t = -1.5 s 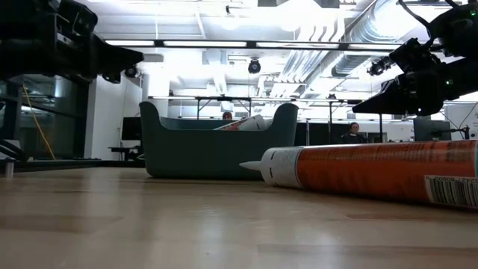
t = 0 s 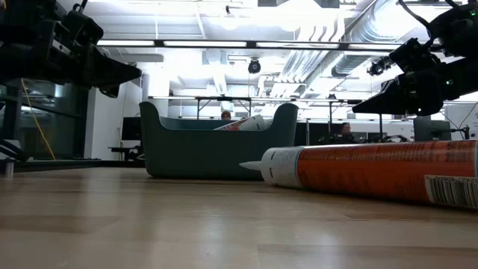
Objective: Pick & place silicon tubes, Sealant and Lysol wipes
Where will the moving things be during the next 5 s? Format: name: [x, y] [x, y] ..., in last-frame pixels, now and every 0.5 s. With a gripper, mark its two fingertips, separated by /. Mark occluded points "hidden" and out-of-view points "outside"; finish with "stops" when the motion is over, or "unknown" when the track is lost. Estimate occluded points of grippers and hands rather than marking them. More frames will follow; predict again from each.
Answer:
robot's right gripper: [352, 110]/[352, 110] [352, 111]/[352, 111] [354, 109]/[354, 109] [360, 103]/[360, 103] [361, 84]/[361, 84] [401, 103]/[401, 103] [457, 128]/[457, 128] outside outside outside outside

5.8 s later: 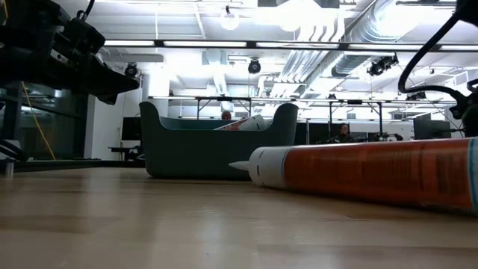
blue and white silicone tube: hidden hidden [457, 137] [421, 124] [383, 111] [330, 84] [300, 53] [283, 39] [266, 33] [243, 65] [234, 95]
robot's left gripper: [138, 86]/[138, 86] [137, 86]/[137, 86] [136, 90]/[136, 90] [135, 94]/[135, 94] [135, 93]/[135, 93] [135, 94]/[135, 94] [135, 94]/[135, 94] [135, 94]/[135, 94] [135, 94]/[135, 94] [133, 99]/[133, 99] [133, 101]/[133, 101]
robot's right gripper: outside outside outside [417, 133]/[432, 133] [359, 116]/[371, 115] [313, 90]/[325, 89] [288, 64]/[295, 62] [269, 41]/[270, 45] [258, 39]/[261, 42] [234, 71]/[237, 71] [227, 105]/[230, 103]

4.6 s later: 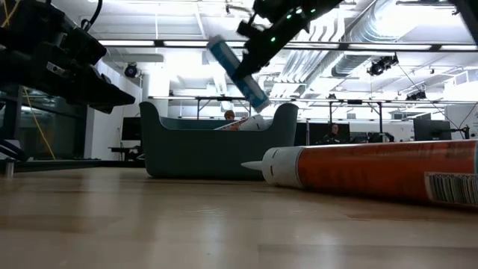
blue and white silicone tube: [238, 73] [233, 101] [236, 114] hidden hidden hidden hidden hidden hidden hidden hidden
robot's right gripper: [231, 79]/[234, 79] [228, 110]/[231, 108] [236, 124]/[238, 121] [235, 124]/[237, 122] [245, 111]/[248, 107] [285, 87]/[293, 84] [355, 74]/[364, 73] [470, 96]/outside outside outside outside

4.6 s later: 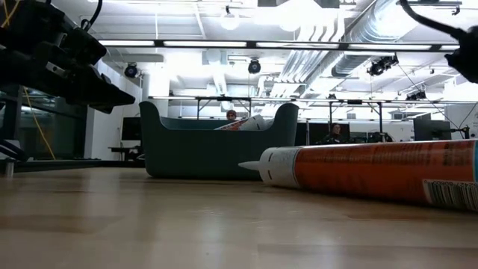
blue silicone tube with white lettering: hidden hidden hidden hidden hidden [457, 115] [424, 72] [336, 49] [311, 59] [286, 69] [261, 69]
robot's right gripper: outside outside outside outside outside outside [398, 77]/[407, 94] [310, 48]/[319, 54] [291, 54]/[300, 54] [276, 75]/[283, 71] [248, 75]/[254, 70]

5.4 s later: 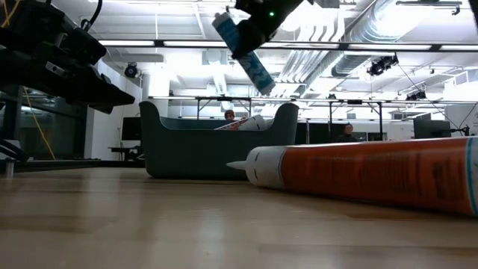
blue silicone tube with white lettering: [243, 54] [236, 67] [236, 85] [236, 100] [235, 110] hidden hidden hidden hidden hidden hidden
robot's right gripper: [232, 57]/[238, 55] [226, 73]/[230, 71] [228, 82]/[231, 83] [228, 103]/[231, 102] [228, 119]/[229, 118] [232, 126]/[234, 122] [232, 115]/[235, 111] [257, 80]/[263, 87] [288, 69]/[292, 80] [346, 100]/[351, 115] [355, 134]/[364, 148]

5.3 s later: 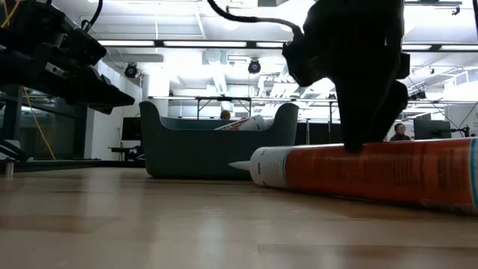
orange and white sealant tube: [372, 173] [363, 173] [357, 166] [345, 149] [278, 104] [233, 71] [232, 72] [231, 79] [222, 85] [220, 86] [218, 88]
robot's right gripper: [351, 147]/[364, 162] [341, 190]/[358, 197] [356, 197]/[365, 201] [318, 161]/[325, 172] [230, 107]/[249, 120] [200, 58]/[223, 70] [211, 56]/[233, 68] [231, 61]/[248, 76] [219, 64]/[233, 82] [212, 54]/[231, 65] [211, 69]/[227, 62]

